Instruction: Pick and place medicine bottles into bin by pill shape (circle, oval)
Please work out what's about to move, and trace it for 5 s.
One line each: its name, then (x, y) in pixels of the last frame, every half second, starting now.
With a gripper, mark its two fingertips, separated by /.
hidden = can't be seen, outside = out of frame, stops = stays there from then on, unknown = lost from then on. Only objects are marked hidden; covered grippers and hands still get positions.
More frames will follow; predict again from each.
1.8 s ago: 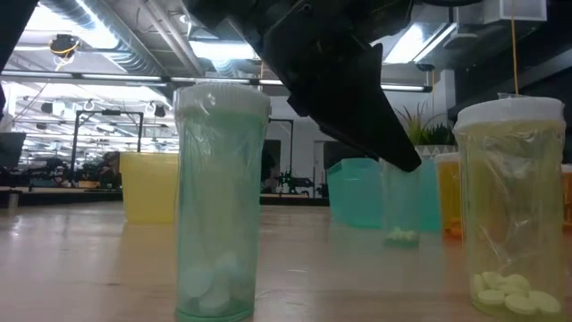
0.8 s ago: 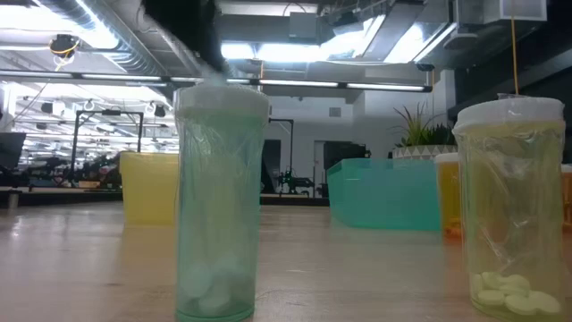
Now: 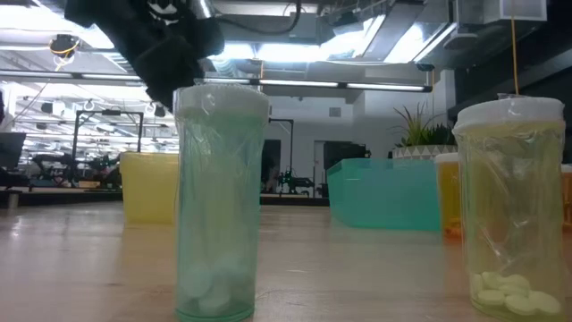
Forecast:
robot's left gripper: (223, 136)/(223, 134) (220, 156)/(220, 156) (227, 170)/(228, 170) (225, 171)/(226, 172) (225, 170)/(226, 172) (232, 153)/(233, 154) (243, 75)/(239, 65) outside (207, 87)/(171, 64) (206, 129)/(147, 104) (229, 171)/(164, 149)

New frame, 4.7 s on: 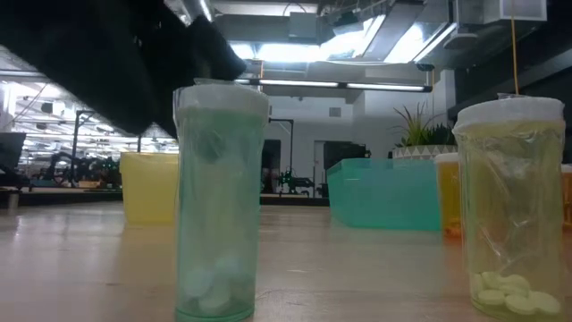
green pill bottle with white pills: (220, 202) (220, 202) (231, 200) (241, 188) (231, 107) (191, 29) (169, 46) (172, 98) (174, 141) (174, 168) (173, 185)
robot's left gripper: (213, 159)/(151, 139) (247, 153)/(184, 124) (288, 171)/(236, 152) (294, 168)/(244, 150) (282, 70)/(258, 53) (204, 11)/(193, 1) (173, 32)/(166, 26) (193, 82)/(190, 76) (191, 138)/(189, 136) (191, 164)/(190, 164) (189, 166)/(187, 166)

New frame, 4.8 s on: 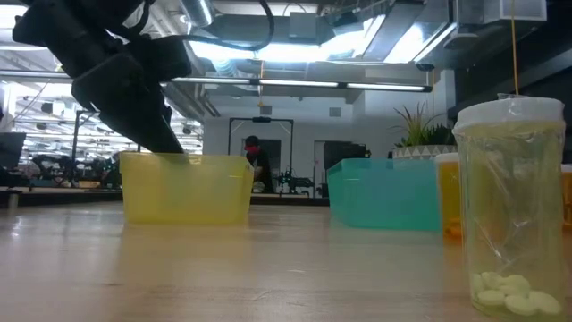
yellow pill bottle: (512, 208) (512, 208) (512, 208) (512, 208) (512, 208) (513, 208) (515, 208) (517, 208) (519, 208) (302, 43) (270, 86)
robot's left gripper: (189, 166)/(188, 165) (190, 166)/(188, 165) (218, 130)/(217, 128) (333, 52)/(328, 29) (399, 199)/(395, 194) (467, 161)/(478, 142) (531, 152)/(561, 128) (545, 152)/outside (545, 151)/(568, 138) (329, 19)/(318, 4) (248, 58)/(243, 52)

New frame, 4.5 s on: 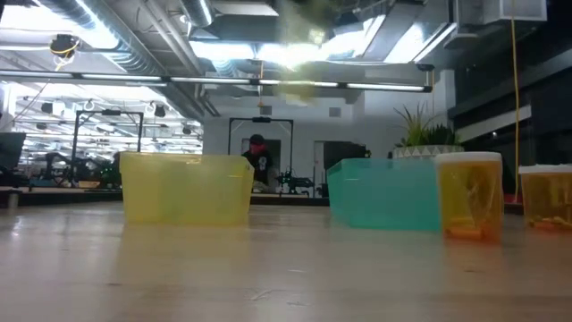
yellow pill bottle: (302, 43) (270, 86) (238, 129) (206, 172) (208, 188) stops
robot's left gripper: (329, 19)/(318, 4) (248, 58)/(243, 52) (229, 126)/(226, 123) (218, 149)/(216, 145) (227, 166)/(226, 164) (225, 169)/(223, 166) (248, 124)/(245, 118) (272, 65)/(272, 52) (238, 20)/(233, 5) (178, 57)/(171, 45) (161, 103)/(154, 95)

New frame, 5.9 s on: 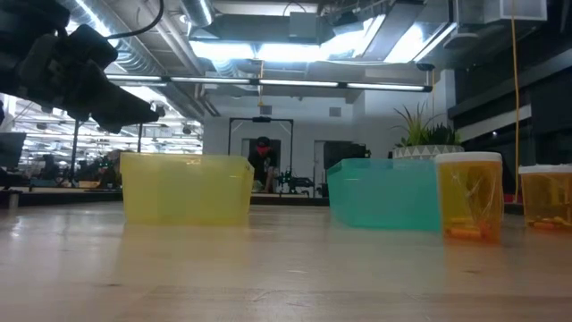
orange pill bottle with orange capsules: (470, 196) (470, 196) (470, 196) (470, 196) (470, 196) (461, 197) (457, 197) (457, 197) (436, 157) (410, 107) (386, 121)
robot's right gripper: outside outside outside/(559, 37) outside/(570, 84) (568, 126)/(511, 133) (510, 177)/(465, 169) (478, 168)/(435, 165) (476, 180)/(431, 174) (465, 159)/(432, 160) (405, 68)/(392, 67) (382, 107)/(378, 109)

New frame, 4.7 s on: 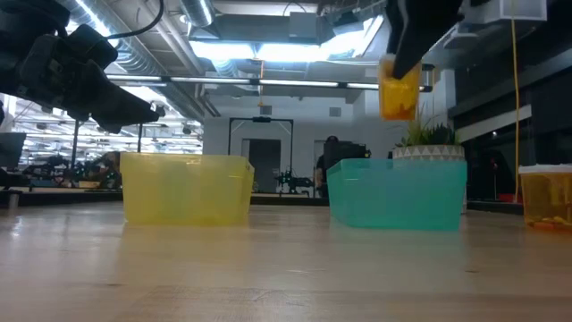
orange pill bottle with orange capsules: (399, 88) (378, 156) (365, 186) stops
robot's right gripper: (396, 73)/(388, 72) (375, 140)/(374, 140) (353, 167)/(356, 167) (351, 171)/(356, 170) (358, 150)/(363, 151) (461, 105)/(450, 110) outside/(566, 107) outside (557, 181)/(548, 177) (539, 181)/(533, 176) (540, 181)/(536, 178)

